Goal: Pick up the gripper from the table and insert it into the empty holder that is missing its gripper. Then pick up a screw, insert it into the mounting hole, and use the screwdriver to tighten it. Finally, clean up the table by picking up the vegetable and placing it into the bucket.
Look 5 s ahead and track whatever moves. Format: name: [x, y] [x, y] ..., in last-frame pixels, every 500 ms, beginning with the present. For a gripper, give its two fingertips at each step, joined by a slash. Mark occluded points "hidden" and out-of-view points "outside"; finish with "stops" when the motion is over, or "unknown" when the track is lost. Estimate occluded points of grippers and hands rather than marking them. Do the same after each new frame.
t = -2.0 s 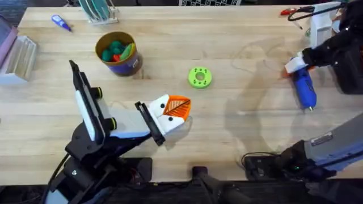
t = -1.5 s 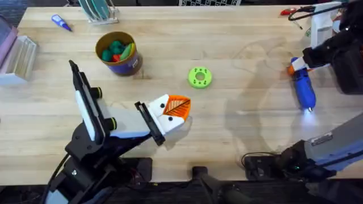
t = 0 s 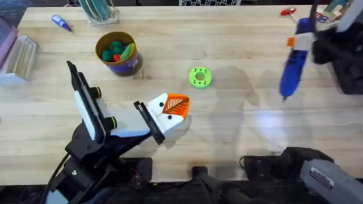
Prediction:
blue electric screwdriver: [297, 56] [259, 42] [222, 29] [200, 33] [178, 42] [162, 49] [159, 51] [157, 52] [159, 47] [194, 32] hidden
right gripper: [288, 42]/[302, 45] [252, 27]/[264, 29] [217, 11]/[228, 13] [191, 16]/[203, 12] [165, 32]/[179, 24] [144, 44]/[160, 33] [142, 46]/[157, 35] [140, 47]/[155, 36] [142, 42]/[158, 30] [179, 21]/[196, 15] [220, 30]/[229, 22]

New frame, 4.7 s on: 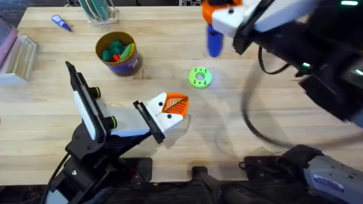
blue electric screwdriver: [216, 24] hidden hidden [239, 57] stops
left gripper: [187, 96]/[189, 98] [187, 96]/[189, 98] [187, 96]/[189, 98] [187, 96]/[189, 98] [185, 94]/[191, 101] [179, 87]/[196, 106] [148, 66]/[180, 85] [123, 57]/[159, 71] [113, 60]/[146, 75] [86, 85]/[117, 72] [85, 98]/[111, 79]
right gripper: [203, 10]/[220, 7] [231, 43]/[234, 31] [231, 61]/[233, 49] [228, 74]/[239, 44] [230, 73]/[243, 50] [230, 71]/[238, 61] [228, 70]/[231, 66] [225, 70]/[226, 67] [221, 71]/[222, 68] stops

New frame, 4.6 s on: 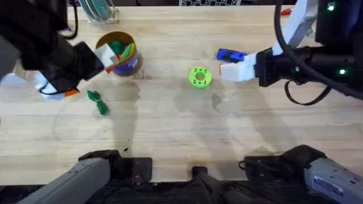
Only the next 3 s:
green toy vegetable bundle: [98, 102] [98, 102] [98, 102] [93, 87] [93, 68] [113, 45] [116, 50]
left gripper: [79, 91]/[110, 71] [86, 100]/[112, 81] [93, 108]/[113, 91] [91, 91]/[102, 81] [91, 68]/[95, 65] [111, 47]/[115, 44] [102, 55]/[132, 40]

